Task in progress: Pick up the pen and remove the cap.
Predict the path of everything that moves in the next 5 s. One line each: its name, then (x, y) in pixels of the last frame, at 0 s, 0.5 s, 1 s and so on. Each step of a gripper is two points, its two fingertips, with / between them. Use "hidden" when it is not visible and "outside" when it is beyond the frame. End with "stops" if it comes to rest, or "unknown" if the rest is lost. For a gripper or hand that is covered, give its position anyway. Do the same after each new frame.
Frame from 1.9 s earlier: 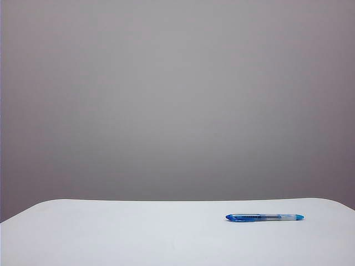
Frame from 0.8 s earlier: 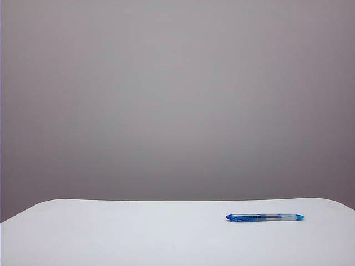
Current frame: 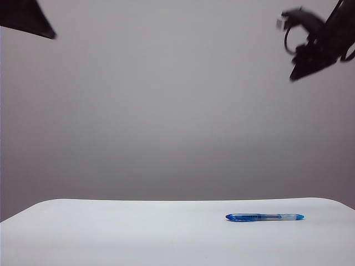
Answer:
blue pen: (265, 218) (265, 218) (265, 218) (265, 218) (262, 216) (262, 214) (251, 178) (217, 72) (165, 30) (156, 24) (155, 22)
translucent blue pen cap: (242, 218) (242, 218) (242, 218) (242, 218) (241, 217) (238, 212) (228, 172) (199, 59) (145, 11) (138, 5) (140, 3)
robot's left gripper: (55, 37)/(56, 37) (92, 79)/(92, 79) (97, 70)/(98, 70) (110, 85)/(110, 85) (111, 81)/(111, 80) (111, 84)/(111, 84) (106, 88)/(115, 85) (135, 52)/(146, 30) (141, 21)/outside (140, 20)/outside (150, 8)/(153, 1)
robot's right gripper: (290, 80)/(291, 79) (279, 150)/(280, 149) (283, 200)/(283, 193) (284, 211)/(282, 203) (275, 225)/(273, 218) (268, 222)/(268, 221) (260, 197)/(260, 197) (218, 77)/(218, 77) (167, 30)/(168, 31) (156, 22)/(156, 23) (155, 20)/(155, 22)

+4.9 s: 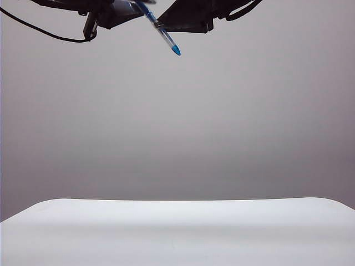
blue pen: (155, 23) (155, 19) (166, 9) (163, 11) (163, 10) (162, 7) (164, 18) (177, 42) (205, 93) (239, 163) (252, 183)
translucent blue pen cap: (139, 3) (142, 1) hidden hidden hidden hidden hidden hidden hidden (98, 111) (86, 198)
robot's left gripper: (150, 8)/(153, 1) (152, 4)/outside outside outside outside outside outside outside (123, 9)/(126, 6) (102, 127)/(105, 126) (91, 208)/(95, 207)
robot's right gripper: (155, 21)/(156, 22) (155, 20)/(155, 21) outside/(153, 18) outside/(157, 22) outside/(156, 16) outside/(148, 0) (154, 16)/(154, 18) (164, 39)/(165, 41) (197, 84)/(198, 85) (248, 190)/(249, 189) (249, 191)/(250, 190)

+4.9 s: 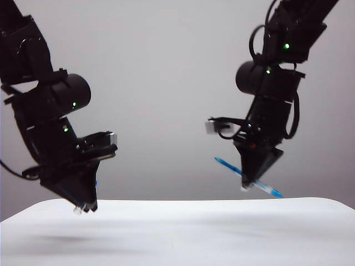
blue pen: (248, 177) (278, 227) (275, 232) stops
translucent blue pen cap: (87, 197) (79, 202) (114, 220) (156, 226) (174, 225) stops
robot's left gripper: (91, 212)/(94, 211) (81, 213)/(84, 213) (81, 227)/(97, 226) (96, 210)/(125, 206) (78, 158)/(103, 152) (16, 8)/(39, 3) outside outside outside outside outside
robot's right gripper: (245, 187)/(246, 186) (275, 238)/(276, 237) (267, 238)/(278, 235) (264, 235)/(281, 231) (277, 157)/(297, 158) (280, 6)/(305, 18) outside outside outside outside outside

